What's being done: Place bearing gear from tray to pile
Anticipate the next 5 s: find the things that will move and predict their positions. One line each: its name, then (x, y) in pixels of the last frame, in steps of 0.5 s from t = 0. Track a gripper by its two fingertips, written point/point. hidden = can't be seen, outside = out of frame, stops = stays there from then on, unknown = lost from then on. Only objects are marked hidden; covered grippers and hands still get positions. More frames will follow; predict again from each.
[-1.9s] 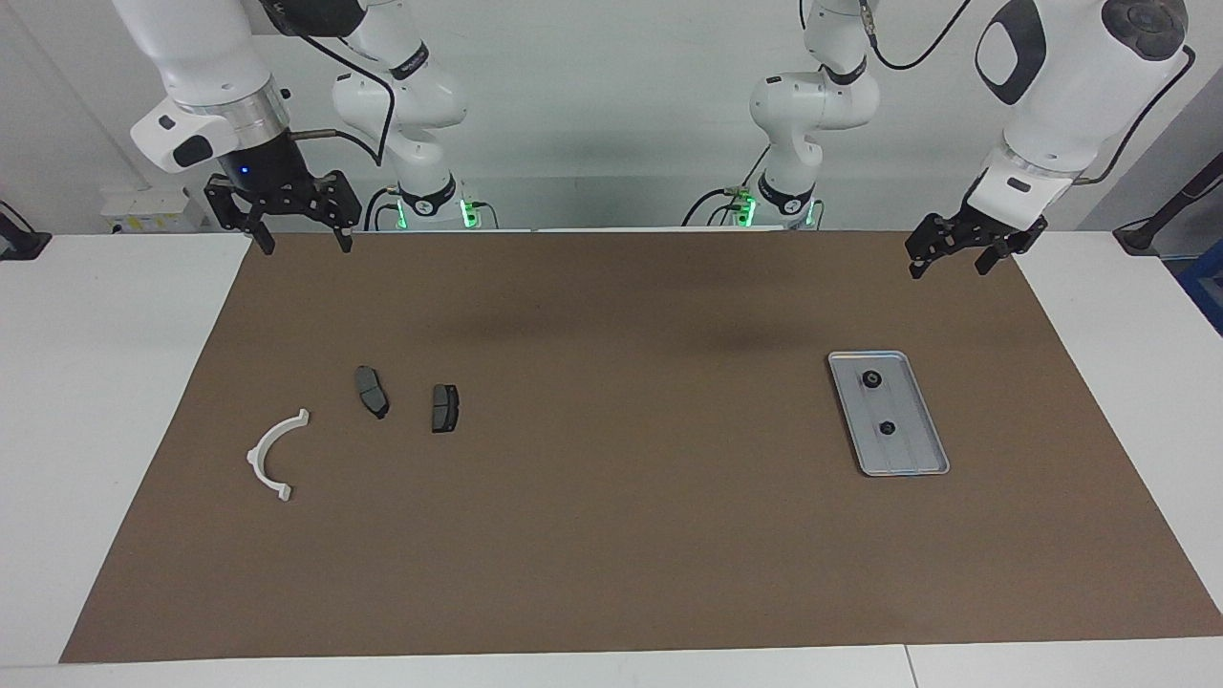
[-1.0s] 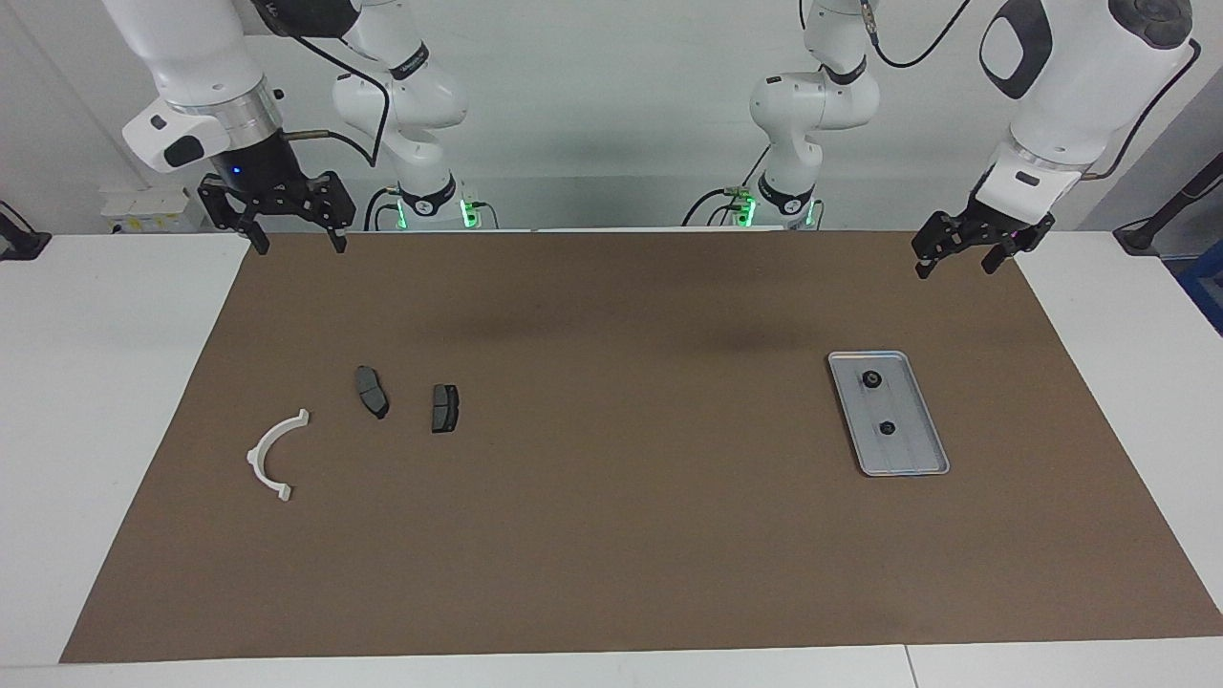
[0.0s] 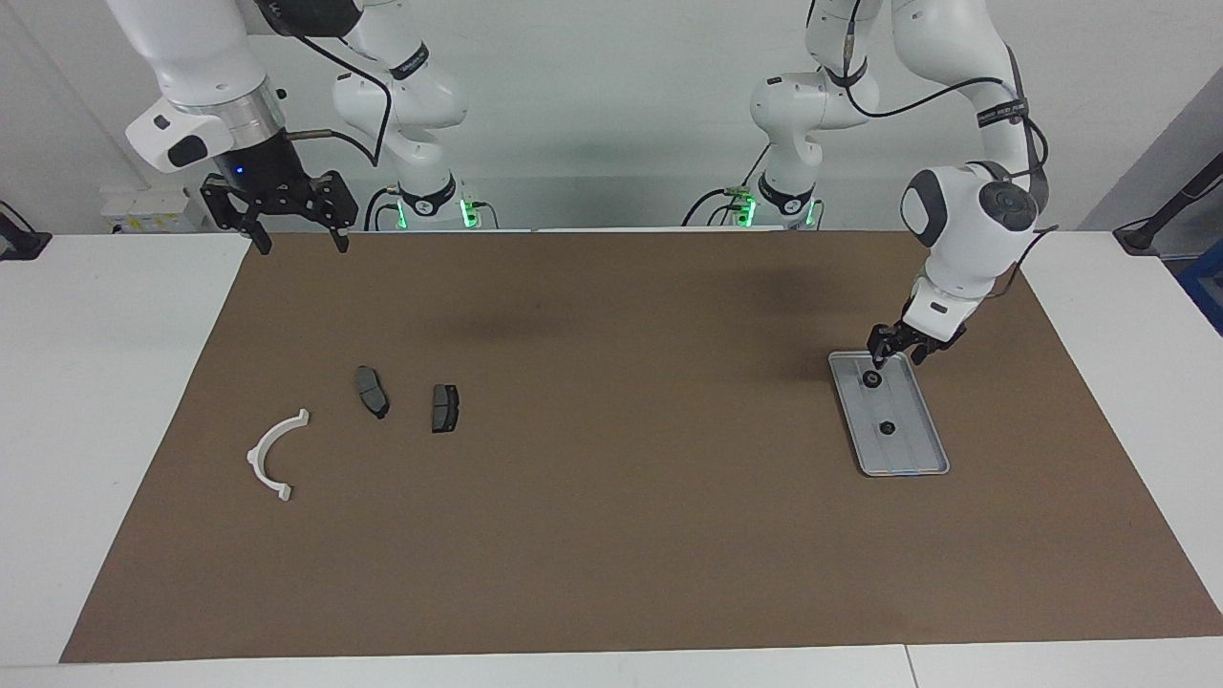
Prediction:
larger black bearing gear: (871, 378) (871, 378) (871, 378) (867, 380) (853, 383) (744, 395) (684, 412) stops
robot's left gripper: (881, 363)/(921, 357) (871, 378)/(900, 373) (868, 380)/(896, 374) (868, 382)/(887, 377) (855, 387)/(870, 381) (739, 402)/(754, 394) (678, 420)/(693, 411) (681, 421)/(695, 412) (684, 425)/(713, 407) (793, 415)/(838, 395) (865, 416)/(910, 408)
robot's right gripper: (269, 249)/(341, 248) (284, 248)/(356, 245) (292, 248)/(363, 244) (296, 247)/(367, 243) (296, 247)/(367, 243) (297, 248)/(368, 244) (298, 248)/(369, 244) (304, 248)/(375, 244) (309, 248)/(379, 243) (387, 249)/(451, 255) (513, 289)/(569, 303)

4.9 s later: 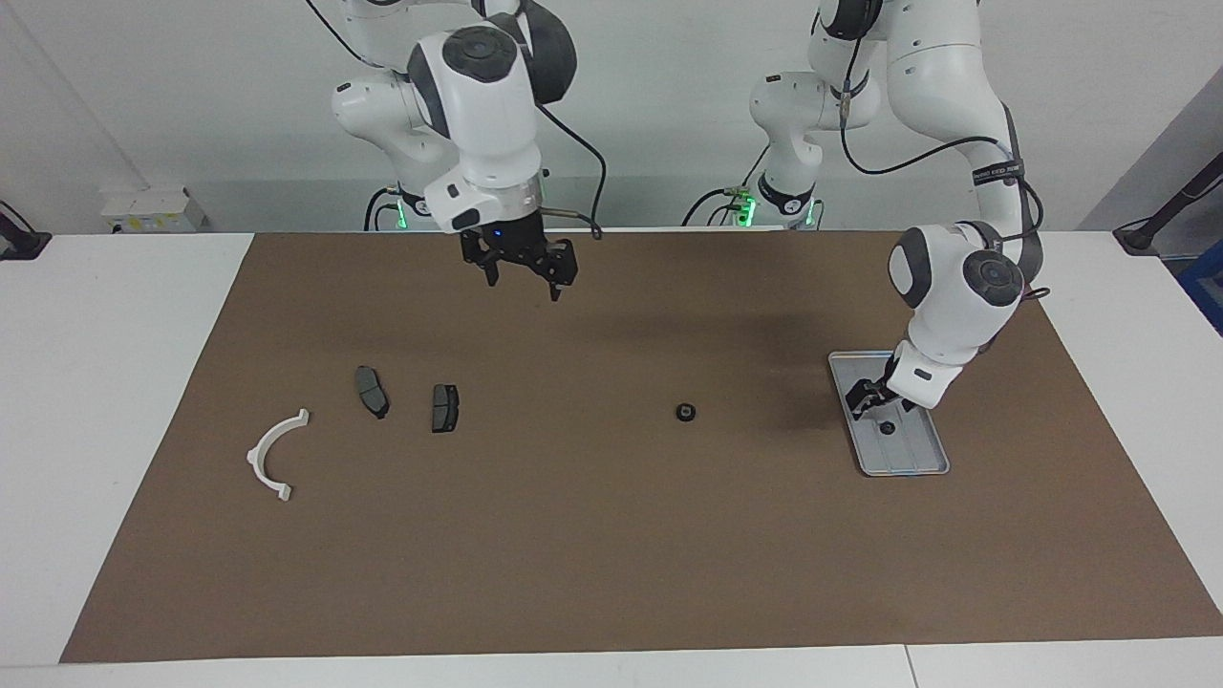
larger black bearing gear: (686, 413) (686, 413) (686, 413) (686, 413) (686, 413) (686, 413) (686, 413) (686, 413) (674, 418) (610, 421) (472, 430)
smaller black bearing gear: (887, 426) (887, 426) (887, 426) (887, 426) (887, 426) (887, 426) (885, 426) (897, 395) (905, 371) (903, 363) (868, 363)
robot's left gripper: (861, 415)/(908, 406) (879, 424)/(915, 419) (874, 427)/(908, 422) (876, 429)/(909, 424) (878, 431)/(908, 425) (885, 431)/(897, 429) (885, 430)/(896, 427) (893, 405)/(905, 402) (908, 368)/(921, 365) (905, 364)/(918, 362) (879, 366)/(892, 364)
robot's right gripper: (497, 283)/(554, 297) (591, 325)/(643, 343) (645, 357)/(692, 379) (655, 382)/(702, 404) (661, 389)/(707, 410) (662, 396)/(708, 417) (666, 403)/(708, 421) (678, 410)/(697, 419) (677, 411)/(695, 418) (606, 422)/(626, 429) (463, 420)/(488, 418)

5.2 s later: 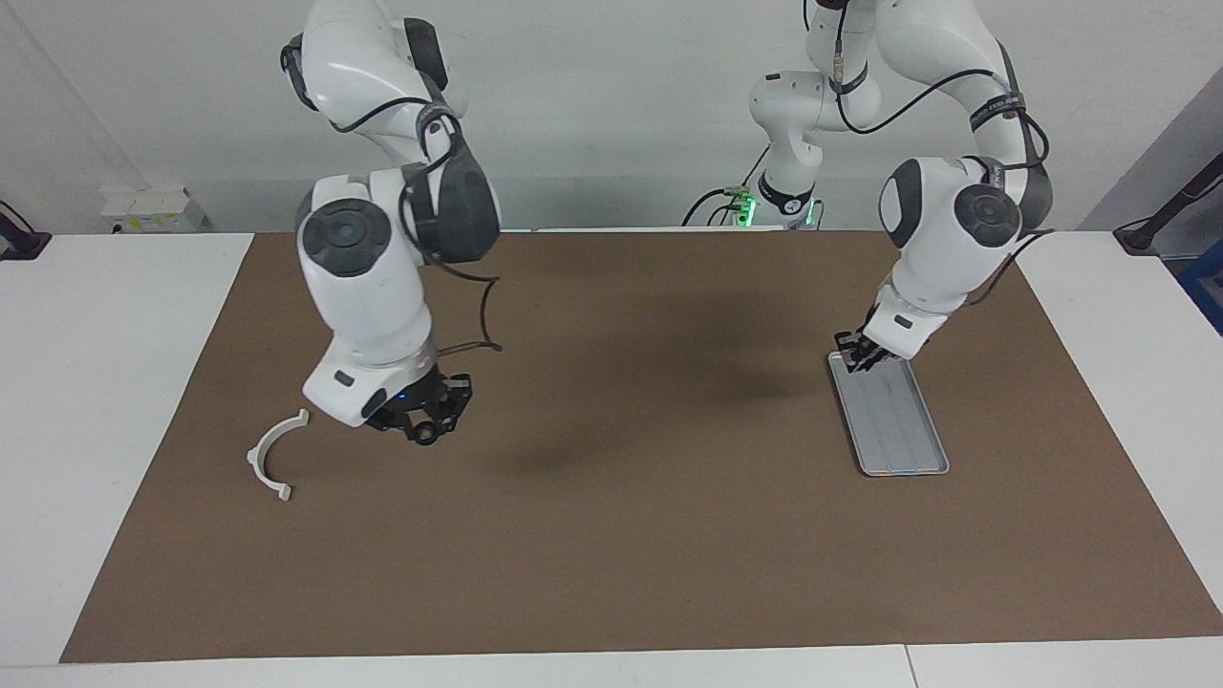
larger black bearing gear: (424, 434) (381, 482) (393, 487) (403, 491) stops
smaller black bearing gear: (852, 363) (755, 377) (702, 393) (669, 406) stops
robot's left gripper: (854, 368)/(868, 366) (754, 384)/(767, 381) (688, 404)/(700, 401) (670, 413)/(682, 411) (667, 418)/(679, 416) (668, 418)/(680, 416) (660, 424)/(696, 411) (716, 432)/(757, 409) (841, 426)/(877, 399) (926, 369)/(979, 355) (929, 315)/(988, 310)
robot's right gripper: (410, 434)/(436, 430) (371, 485)/(395, 477) (387, 489)/(409, 482) (392, 495)/(413, 489) (390, 492)/(422, 484) (409, 429)/(470, 423) (450, 403)/(510, 404) (543, 366)/(598, 381) (632, 369)/(681, 389) (646, 388)/(694, 407) (645, 400)/(691, 419)

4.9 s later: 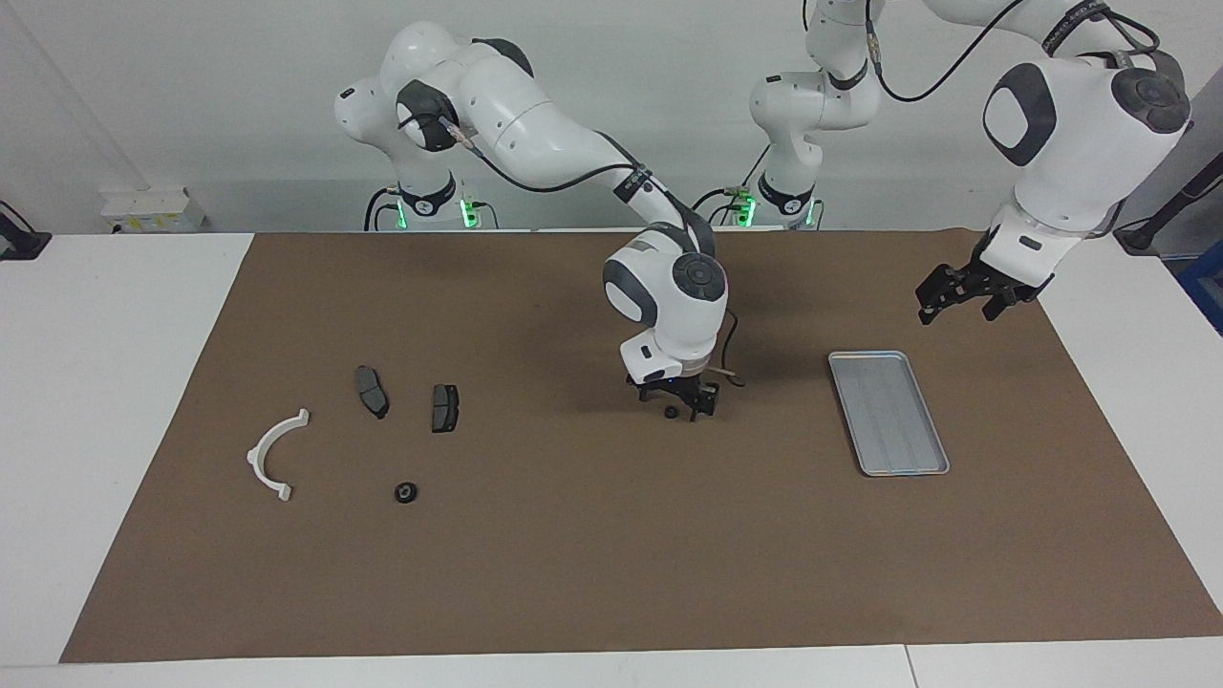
smaller black bearing gear: (671, 411) (671, 411) (670, 411) (655, 414) (563, 394) (378, 369) (308, 417) (338, 467) (338, 481) (339, 489) (342, 491)
robot's left gripper: (929, 319)/(988, 313) (923, 311)/(981, 306) (922, 311)/(981, 306) (920, 311)/(978, 307) (925, 306)/(984, 302) (918, 296)/(977, 292) stops
robot's right gripper: (645, 400)/(691, 419) (651, 404)/(688, 419) (661, 410)/(680, 418) (662, 413)/(674, 417) (568, 403)/(582, 407) (374, 371)/(393, 368) (302, 424)/(320, 419) (334, 469)/(349, 465) (329, 487)/(344, 483) stops

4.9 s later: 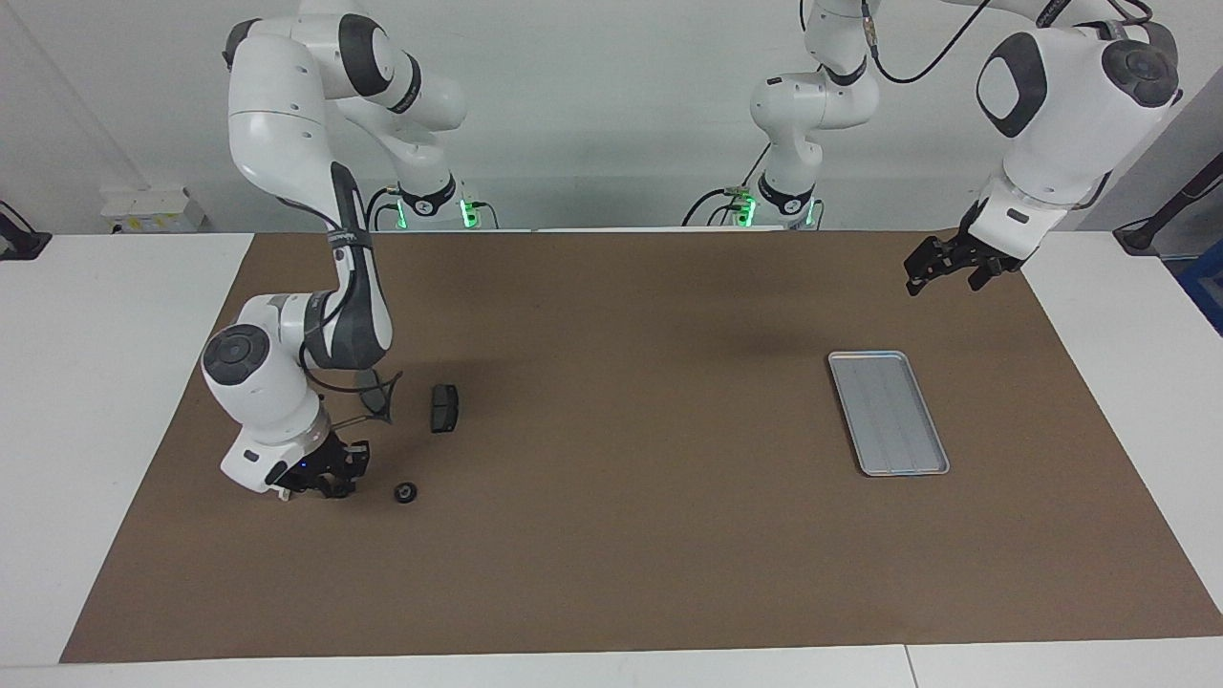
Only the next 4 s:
robot's right gripper: (329, 493)/(350, 487) (303, 459)/(367, 444) (286, 371)/(359, 357) (277, 323)/(353, 311) (276, 252)/(350, 245) stops

